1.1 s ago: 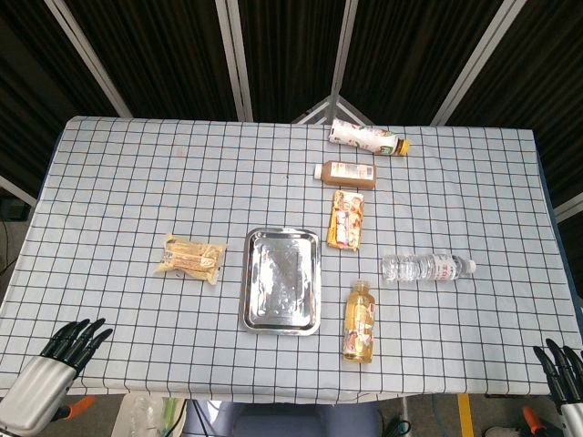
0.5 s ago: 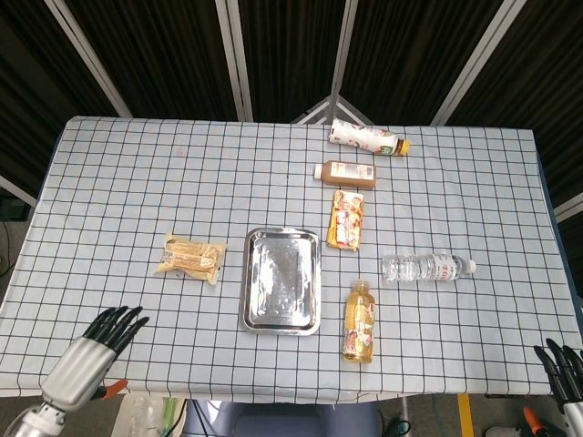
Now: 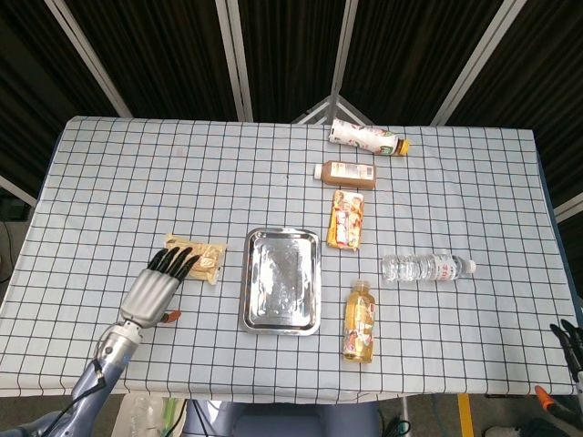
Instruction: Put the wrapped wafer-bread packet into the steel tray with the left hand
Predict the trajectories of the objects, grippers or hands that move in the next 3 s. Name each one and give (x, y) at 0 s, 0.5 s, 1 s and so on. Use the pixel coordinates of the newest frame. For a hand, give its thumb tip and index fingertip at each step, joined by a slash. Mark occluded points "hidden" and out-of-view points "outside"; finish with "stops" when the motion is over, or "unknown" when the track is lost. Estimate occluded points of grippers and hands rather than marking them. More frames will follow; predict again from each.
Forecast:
wrapped wafer-bread packet: (192, 259) (192, 259) (193, 258) (206, 256) (259, 261) (286, 279) (287, 283)
left robot hand: (179, 313)/(199, 257) (189, 288)/(204, 234) (193, 272)/(206, 233) (208, 272)/(219, 238) (261, 278)/(276, 242) (280, 300)/(304, 255) (215, 331)/(242, 275)
right robot hand: (537, 388)/(552, 326) (556, 375)/(581, 322) (558, 373)/(581, 320) (561, 374)/(581, 321) (565, 374)/(581, 321) (563, 377)/(581, 323) (553, 387)/(572, 327)

